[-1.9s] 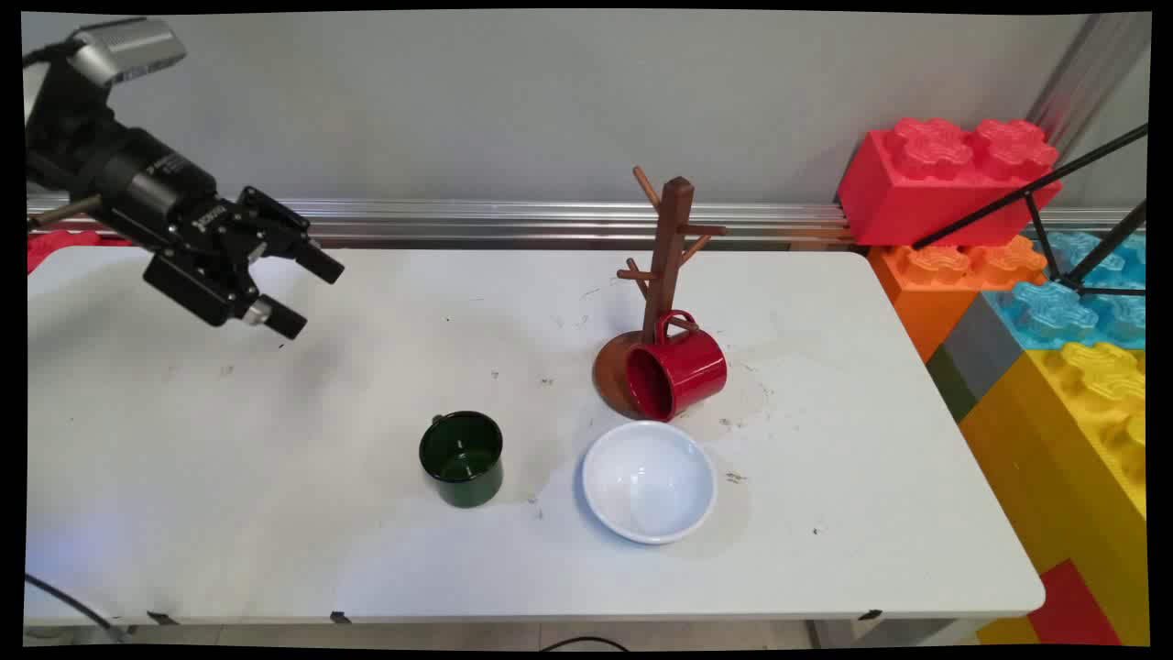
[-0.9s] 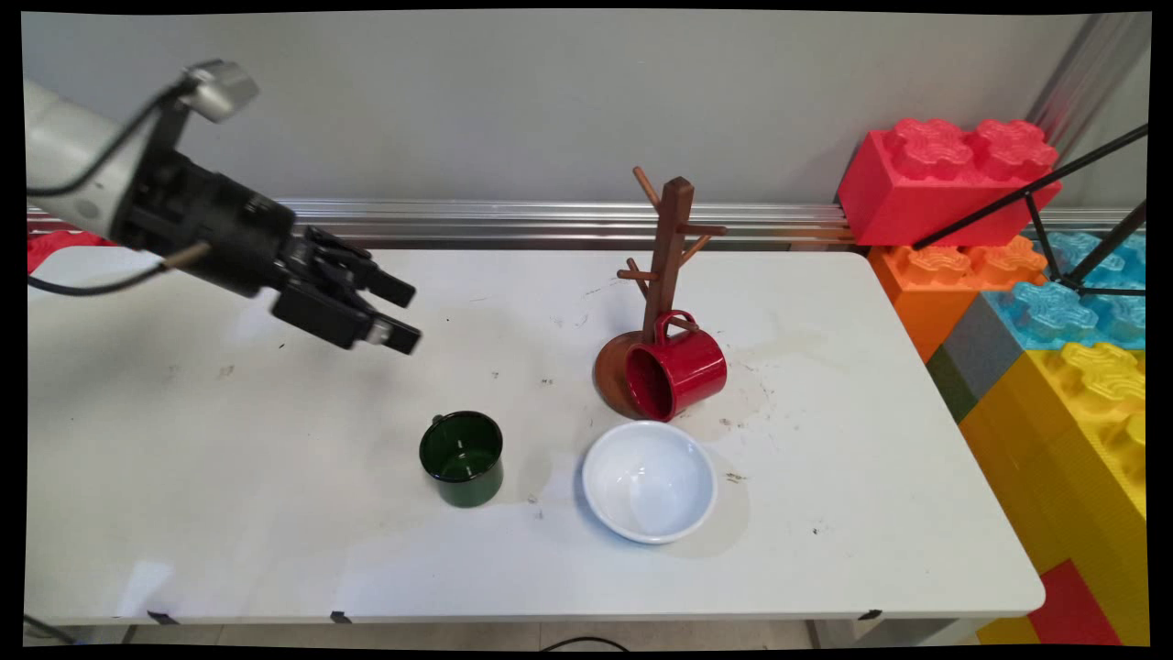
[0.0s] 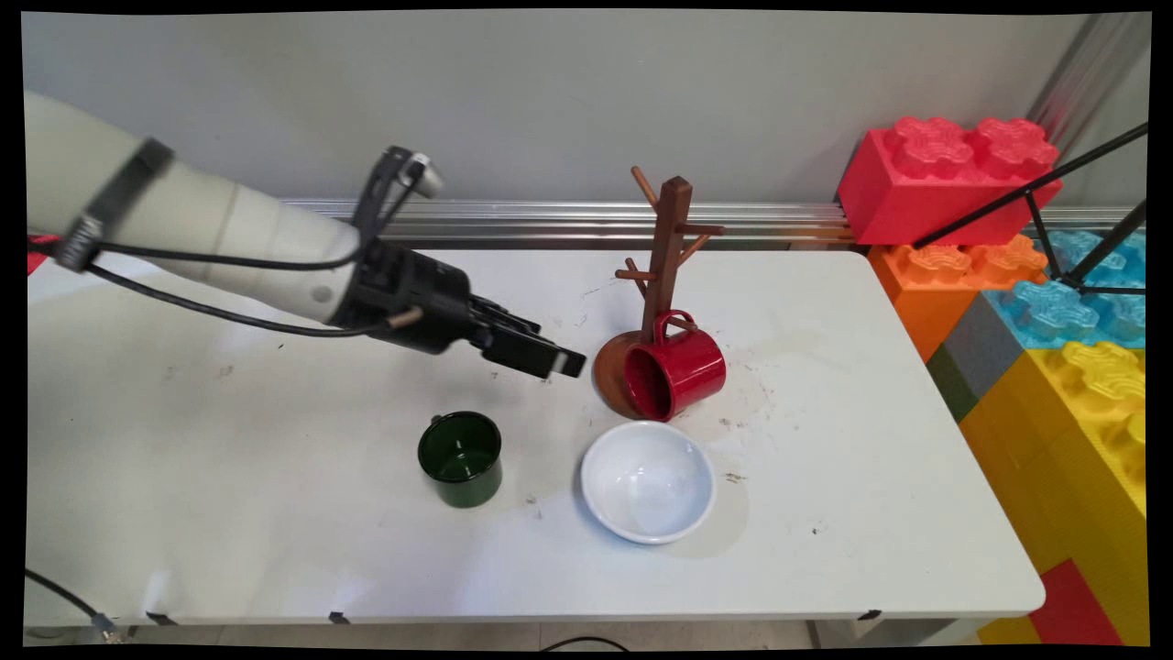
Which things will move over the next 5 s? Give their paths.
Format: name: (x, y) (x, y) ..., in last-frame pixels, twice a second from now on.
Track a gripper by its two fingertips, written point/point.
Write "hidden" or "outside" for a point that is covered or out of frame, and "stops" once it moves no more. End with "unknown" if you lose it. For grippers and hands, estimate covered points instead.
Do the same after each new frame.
robot gripper: (581, 367)/(539, 330) (620, 387)/(575, 351) (642, 405)/(596, 370) (655, 410)/(609, 375) (676, 401)/(630, 370) (692, 395)/(646, 364) (706, 385)/(662, 356) (705, 380)/(670, 360) (703, 375)/(679, 363) (693, 372)/(682, 366) (691, 368)/(680, 363)

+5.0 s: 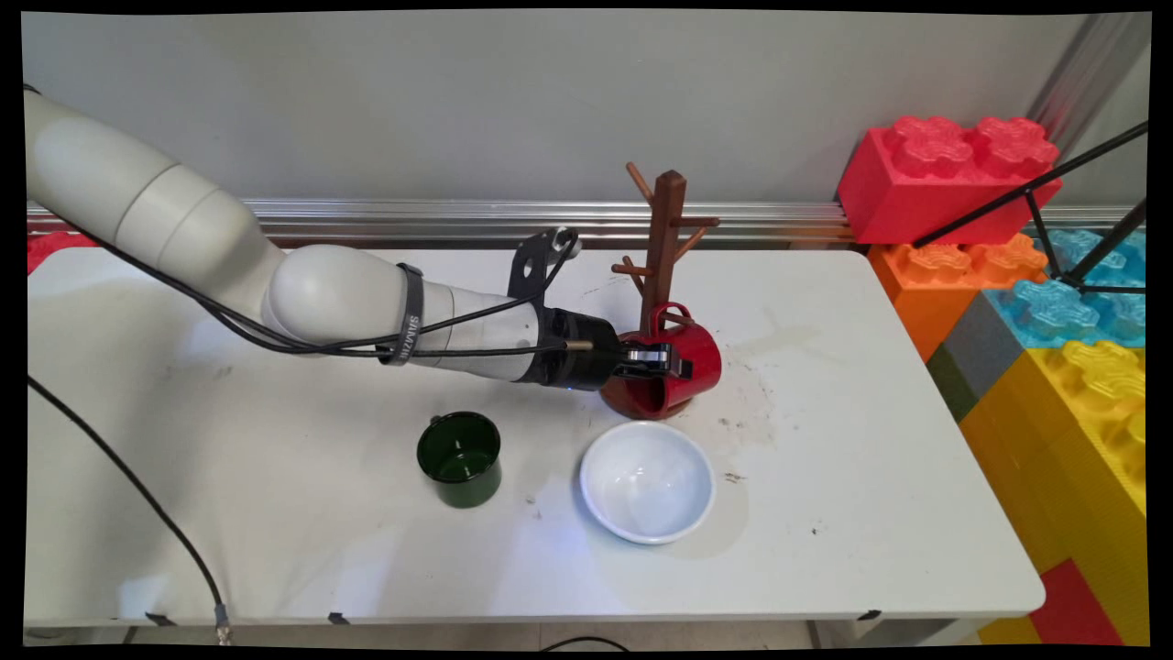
red mug: (673, 363) (686, 368) (707, 375) (727, 382) (730, 381) (699, 363) (648, 346) (584, 321) (512, 285) (459, 250) (429, 238)
robot gripper: (691, 368)/(680, 363) (705, 374)/(694, 368) (724, 382)/(712, 376) (744, 390)/(732, 383) (745, 390)/(733, 383) (708, 375)/(698, 368) (648, 364)/(641, 355) (576, 344)/(573, 335) (500, 310)/(501, 301) (446, 275)/(449, 265) (417, 265)/(420, 256)

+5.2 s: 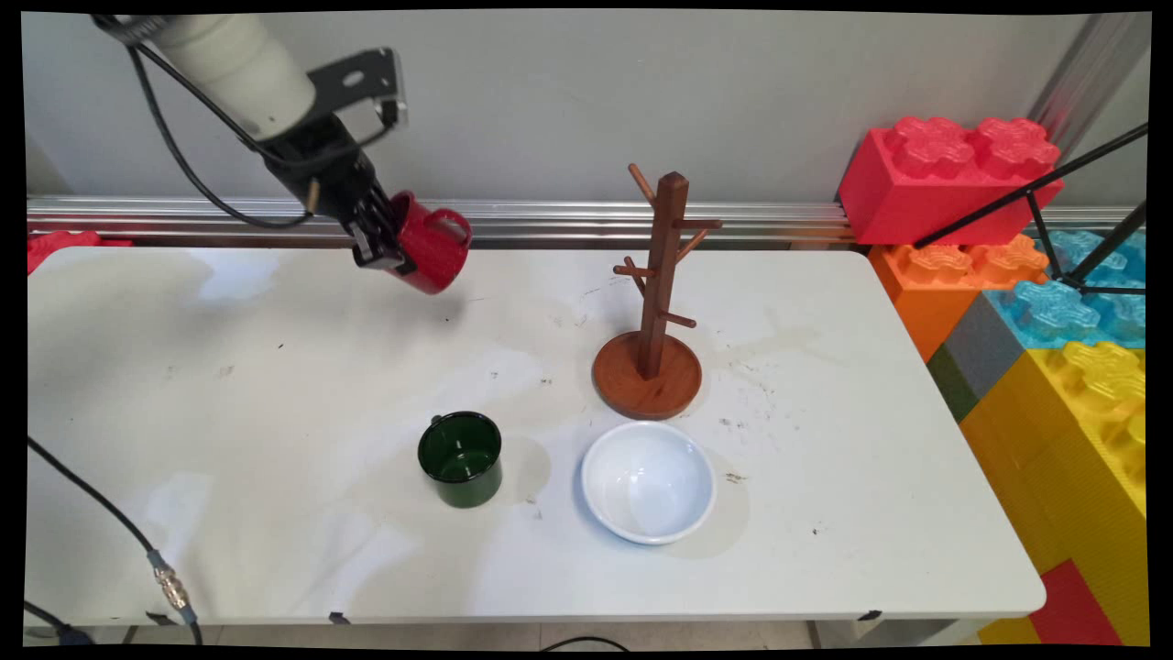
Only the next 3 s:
red mug: (422, 242) (417, 276) (407, 315) (405, 335) (403, 354) (407, 358) (411, 361)
robot gripper: (411, 269)/(414, 260) (412, 303)/(410, 294) (411, 341)/(409, 330) (415, 357)/(411, 346) (420, 372)/(414, 361) (435, 383)/(415, 355) (449, 392)/(416, 350)

